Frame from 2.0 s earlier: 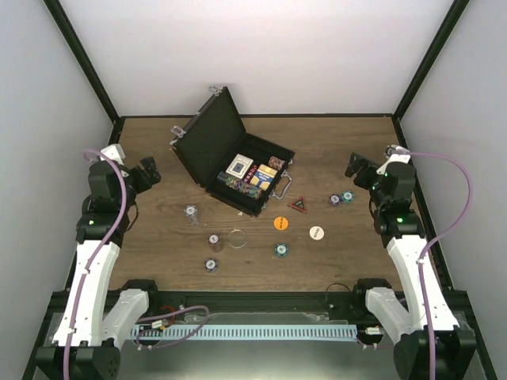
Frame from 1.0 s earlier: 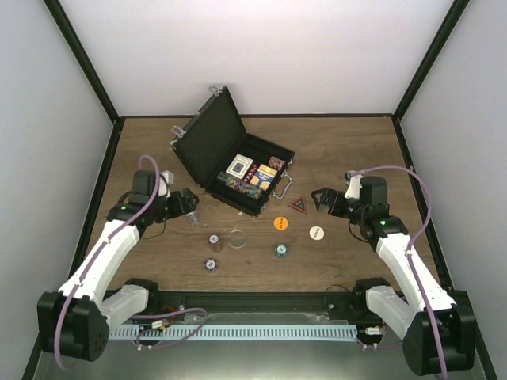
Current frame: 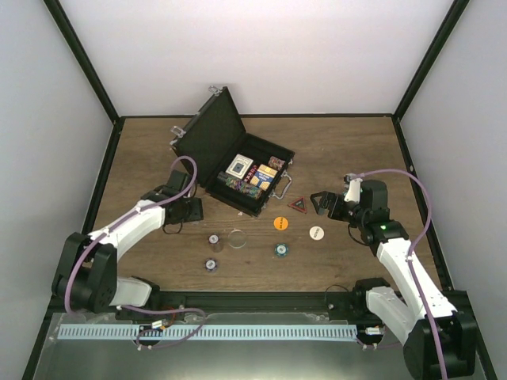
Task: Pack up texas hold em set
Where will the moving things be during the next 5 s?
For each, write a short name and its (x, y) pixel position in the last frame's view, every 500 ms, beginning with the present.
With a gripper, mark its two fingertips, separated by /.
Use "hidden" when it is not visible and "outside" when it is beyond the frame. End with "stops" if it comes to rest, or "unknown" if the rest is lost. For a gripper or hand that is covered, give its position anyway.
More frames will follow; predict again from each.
purple poker chip stack: hidden hidden hidden (255, 216) (255, 216) (256, 217) hidden (259, 207) (251, 203) (244, 201) (243, 201)
robot's left gripper: (187, 213)/(202, 211) (189, 214)/(200, 213) (222, 189)/(232, 192) (250, 214)/(257, 222) (252, 212)/(258, 221) (252, 214)/(258, 223) (250, 204)/(263, 225) (189, 161)/(219, 173) (182, 162)/(213, 171) (185, 162)/(215, 172) (186, 163)/(216, 173)
robot's right gripper: (311, 197)/(333, 201) (310, 198)/(332, 202) (305, 191)/(325, 197) (277, 205)/(288, 215) (256, 209)/(264, 218) (248, 214)/(257, 222) (249, 215)/(257, 222) (252, 199)/(266, 208) (242, 195)/(257, 205) (236, 194)/(252, 202) (235, 191)/(254, 202)

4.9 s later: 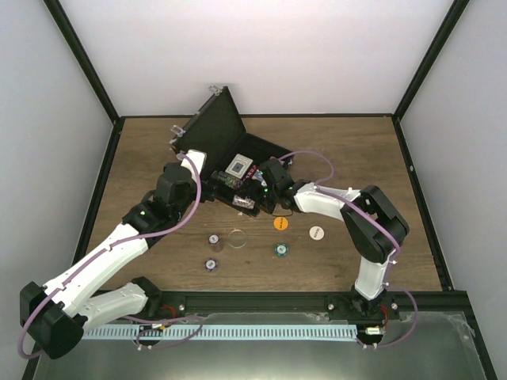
purple poker chip stack: (243, 202) (241, 199) (242, 199) hidden hidden hidden hidden hidden hidden hidden (218, 187)
robot's left gripper: (186, 163)/(216, 173) (190, 165)/(220, 175) (232, 180)/(255, 195) (242, 189)/(255, 199) (243, 192)/(250, 197) (247, 197)/(254, 204) (238, 193)/(244, 199) (220, 185)/(227, 190) (215, 173)/(238, 185) (193, 230)/(220, 231) (207, 241)/(232, 244)
robot's right gripper: (236, 193)/(254, 203) (241, 175)/(264, 185) (288, 186)/(312, 193) (289, 197)/(312, 204) (284, 201)/(307, 208) (281, 203)/(303, 210) (280, 203)/(303, 210) (281, 202)/(303, 209) (282, 203)/(306, 209) (283, 204)/(307, 209) (282, 208)/(305, 213)

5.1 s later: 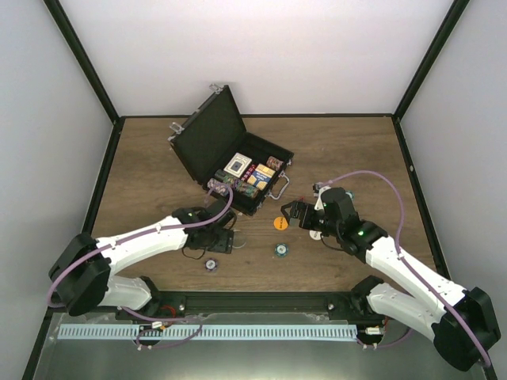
red-brown poker chip stack: hidden hidden hidden hidden hidden (265, 224) (267, 225) (269, 227) (269, 227) (270, 223) (270, 210)
robot's left gripper: (208, 242)/(230, 245) (208, 240)/(223, 243) (211, 238)/(224, 240) (212, 239)/(223, 241) (224, 226)/(235, 229) (255, 215)/(263, 222) (262, 220)/(269, 227) (264, 222)/(271, 230) (263, 222)/(270, 230) (261, 218)/(273, 232) (223, 165)/(247, 180)
robot's right gripper: (282, 208)/(305, 213) (281, 209)/(304, 213) (281, 209)/(304, 214) (281, 209)/(303, 214) (278, 212)/(300, 218) (262, 217)/(278, 225) (258, 218)/(271, 226) (257, 220)/(269, 227) (257, 222)/(268, 227) (257, 221)/(269, 225) (264, 199)/(280, 205)

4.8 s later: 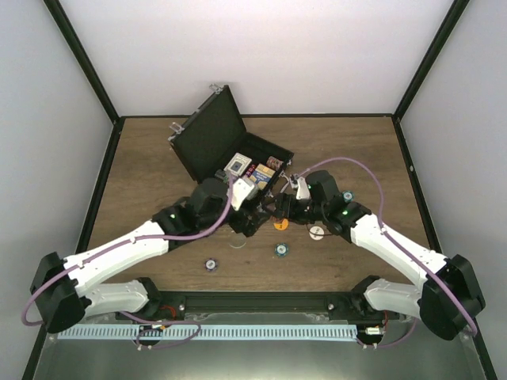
red-brown poker chip stack: (274, 214) (265, 207) (244, 201) (242, 200) (238, 198) hidden hidden hidden hidden hidden hidden
robot's left gripper: (250, 196)/(270, 216) (169, 148)/(199, 151) (155, 155)/(187, 156) (155, 154)/(187, 156) (156, 155)/(188, 157) (194, 167)/(221, 176) (225, 178)/(249, 193) (226, 186)/(248, 201) (227, 187)/(249, 202) (221, 185)/(243, 200) (219, 184)/(241, 198)
robot's right gripper: (262, 206)/(277, 211) (256, 195)/(273, 203) (237, 190)/(254, 199) (235, 188)/(251, 198) (229, 183)/(251, 194) (249, 167)/(273, 175) (275, 183)/(299, 192) (274, 194)/(297, 204) (272, 196)/(294, 206) (271, 199)/(292, 209) (270, 201)/(291, 211)

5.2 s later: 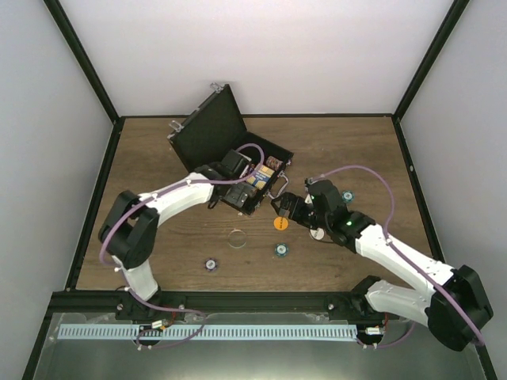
robot's left gripper: (218, 180)/(241, 193) (195, 154)/(224, 161) (191, 153)/(220, 159) (191, 153)/(220, 159) (192, 154)/(221, 160) (193, 154)/(221, 160) (193, 154)/(222, 161) (195, 158)/(223, 163) (219, 212)/(238, 209) (253, 233)/(265, 231) (258, 235)/(269, 232)
robot's right gripper: (272, 202)/(294, 211) (275, 223)/(301, 230) (268, 248)/(293, 249) (270, 253)/(292, 252) (272, 255)/(290, 253) (271, 255)/(287, 252) (271, 255)/(284, 252) (271, 256)/(283, 253) (265, 246)/(276, 242) (258, 243)/(269, 238) (257, 244)/(268, 238)

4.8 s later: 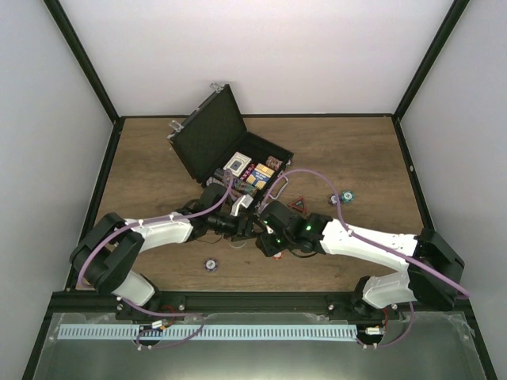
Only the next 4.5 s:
robot's left gripper: (258, 235)/(268, 233) (260, 235)/(270, 232) (265, 237)/(270, 236) (266, 240)/(270, 240) (268, 240)/(271, 240) (269, 240)/(272, 240) (253, 192)/(257, 193) (248, 189)/(253, 191) (247, 191)/(251, 194) (245, 193)/(250, 196)
robot's right gripper: (257, 244)/(268, 238) (257, 244)/(268, 239) (258, 246)/(269, 241) (259, 248)/(270, 242) (259, 249)/(270, 243) (255, 249)/(275, 239) (260, 226)/(285, 216) (276, 210)/(302, 208) (274, 211)/(300, 210) (273, 212)/(298, 211)

